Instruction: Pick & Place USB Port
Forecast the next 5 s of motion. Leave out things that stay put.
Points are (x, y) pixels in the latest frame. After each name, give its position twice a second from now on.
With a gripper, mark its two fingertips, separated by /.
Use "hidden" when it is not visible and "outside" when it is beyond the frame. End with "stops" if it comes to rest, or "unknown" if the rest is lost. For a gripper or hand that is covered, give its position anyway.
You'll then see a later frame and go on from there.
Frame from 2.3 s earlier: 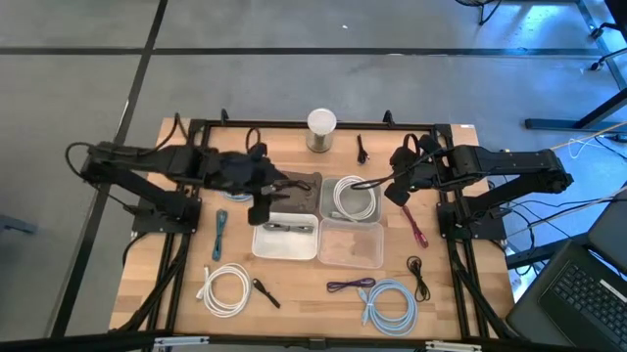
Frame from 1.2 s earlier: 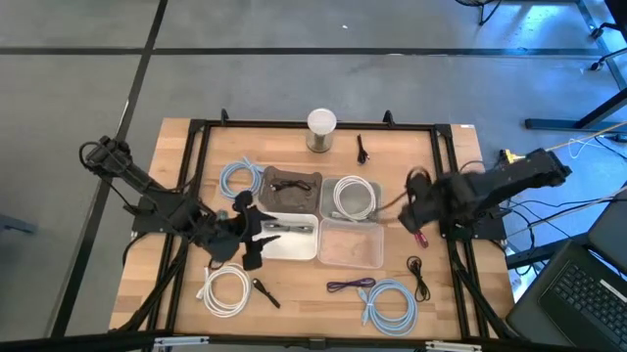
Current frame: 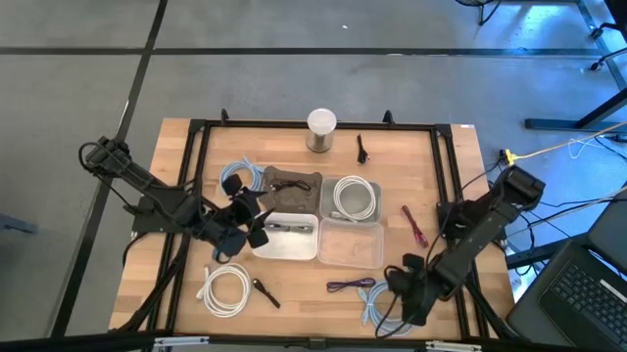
light blue coiled cable: (390, 307) (388, 303) (388, 303) (390, 304) (395, 312) (368, 268) (342, 225) (345, 229) (348, 232) (351, 234) (351, 237)
robot's right gripper: (400, 296)/(400, 292) (398, 298)/(398, 287) (397, 289)/(398, 276) (396, 286)/(397, 276) (397, 289)/(398, 287) (375, 240)/(376, 239) (353, 202)/(353, 201) (355, 208)/(356, 207) (355, 211)/(356, 210) (349, 213)/(353, 204) (355, 220)/(358, 210)

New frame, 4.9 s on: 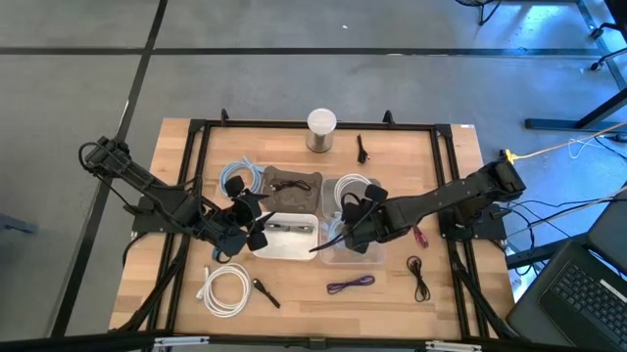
red bundled USB cable: (415, 227) (415, 227) (415, 227) (415, 227) (415, 227) (409, 227) (408, 227) (408, 227) (407, 226) (406, 222) (403, 212)
robot's right gripper: (353, 219)/(356, 209) (382, 220)/(387, 210) (402, 260)/(408, 250) (413, 238)/(417, 233) (413, 236)/(418, 232) (414, 232)/(414, 232) (418, 219)/(419, 218) (418, 227)/(424, 220) (412, 234)/(418, 227) (409, 232)/(410, 231) (406, 214)/(407, 214)

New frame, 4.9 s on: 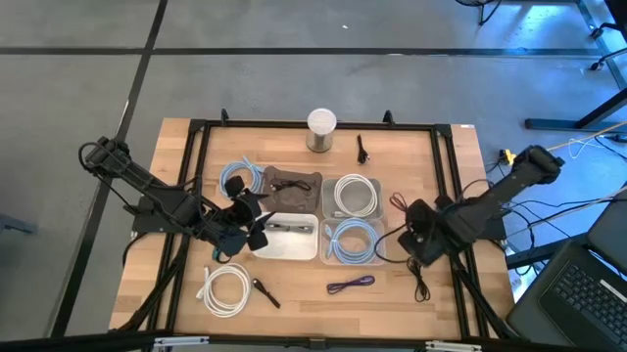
red bundled USB cable: (408, 212) (384, 209) (363, 213) (345, 210) (334, 207) (323, 205) (299, 200) (287, 220) (283, 230) stops
robot's left gripper: (270, 196)/(276, 210) (301, 188)/(308, 201) (345, 202)/(341, 215) (347, 202)/(344, 215) (345, 212)/(345, 214) (339, 213)/(339, 214) (307, 207)/(307, 207) (297, 231)/(297, 231) (293, 234)/(293, 235) (284, 233)/(284, 233) (284, 227)/(284, 234)
robot's right gripper: (413, 218)/(413, 218) (382, 207)/(382, 207) (367, 219)/(367, 218) (348, 210)/(348, 209) (339, 209)/(339, 208) (351, 216)/(355, 200) (393, 206)/(401, 190) (399, 200)/(408, 184) stops

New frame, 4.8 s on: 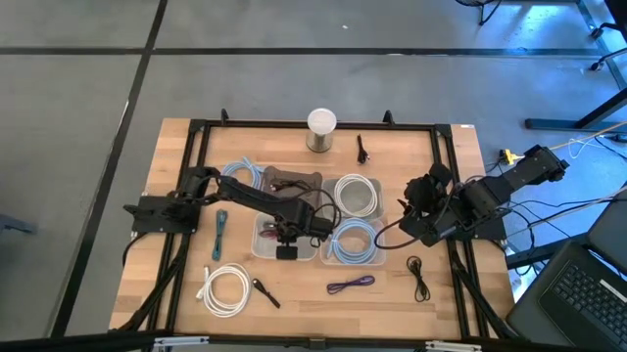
white coiled cable: (225, 290) (225, 290) (225, 290) (225, 290) (225, 290) (225, 293) (234, 290) (263, 238) (294, 191) (333, 180) (343, 180)
robot's left gripper: (285, 231)/(284, 234) (282, 224)/(282, 235) (265, 243)/(266, 256) (239, 270)/(238, 282) (241, 271)/(237, 281) (240, 270)/(236, 276) (228, 272)/(228, 274) (271, 217)/(272, 219) (280, 163)/(281, 165) (344, 154)/(344, 156) (355, 152)/(355, 154)
robot's right gripper: (399, 200)/(408, 184) (399, 201)/(408, 185) (399, 201)/(408, 185) (398, 198)/(407, 182) (396, 198)/(405, 183) (396, 199)/(405, 184) (396, 199)/(405, 183) (396, 208)/(405, 192) (396, 226)/(402, 208) (394, 226)/(400, 207) (381, 208)/(389, 190)

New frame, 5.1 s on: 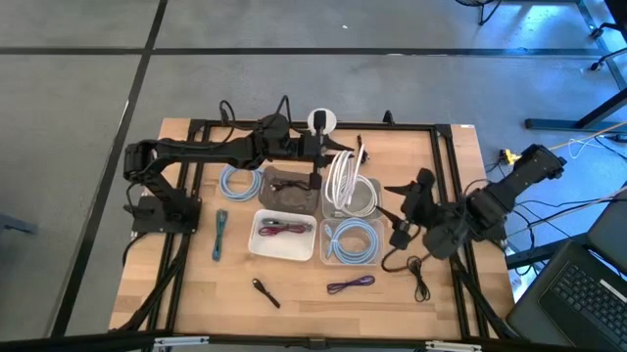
white coiled cable: (343, 180) (341, 181) (338, 181) (335, 179) (336, 179) (342, 180) (350, 181) (355, 183) (353, 189) (353, 193) (356, 194)
robot's left gripper: (355, 152)/(354, 154) (354, 154)/(354, 156) (354, 155)/(354, 157) (354, 155)/(354, 157) (354, 156)/(354, 158) (354, 141)/(354, 158) (331, 116)/(337, 134) (322, 115)/(330, 133) (317, 114)/(325, 133) (313, 115)/(321, 134) (288, 153)/(294, 169)
robot's right gripper: (376, 206)/(384, 188) (347, 209)/(352, 190) (337, 212)/(340, 193) (325, 208)/(328, 190) (327, 192)/(328, 192) (351, 182)/(351, 181) (367, 187)/(367, 187) (358, 193)/(358, 192) (354, 203)/(354, 203) (352, 205)/(356, 197) (381, 194)/(387, 185)

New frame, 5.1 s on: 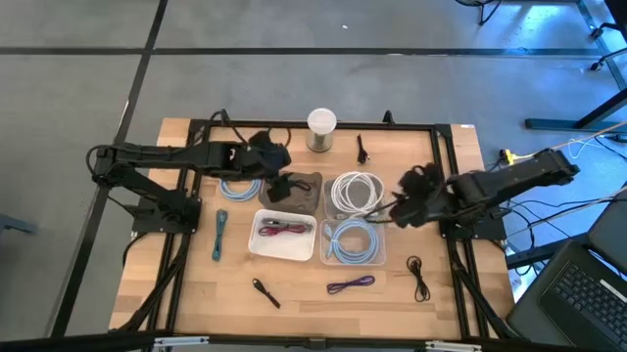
short black USB cable: (362, 150) (362, 150) (362, 150) (362, 150) (362, 150) (364, 149) (368, 140) (363, 150) (357, 166) (351, 182) (340, 186)
robot's left gripper: (286, 157)/(292, 173) (294, 163)/(300, 180) (293, 163)/(299, 180) (287, 166)/(292, 183) (292, 165)/(297, 181) (294, 165)/(300, 182) (294, 165)/(299, 182) (294, 164)/(299, 181) (312, 158)/(317, 176) (338, 162)/(338, 184) (340, 170)/(337, 193)
robot's right gripper: (392, 192)/(399, 184) (386, 151)/(394, 146) (362, 143)/(368, 141) (359, 138)/(366, 135) (359, 145)/(367, 142) (357, 153)/(363, 150) (360, 140)/(361, 140) (368, 126)/(369, 125) (355, 158)/(355, 157) (348, 186)/(347, 184) (335, 186)/(335, 184)

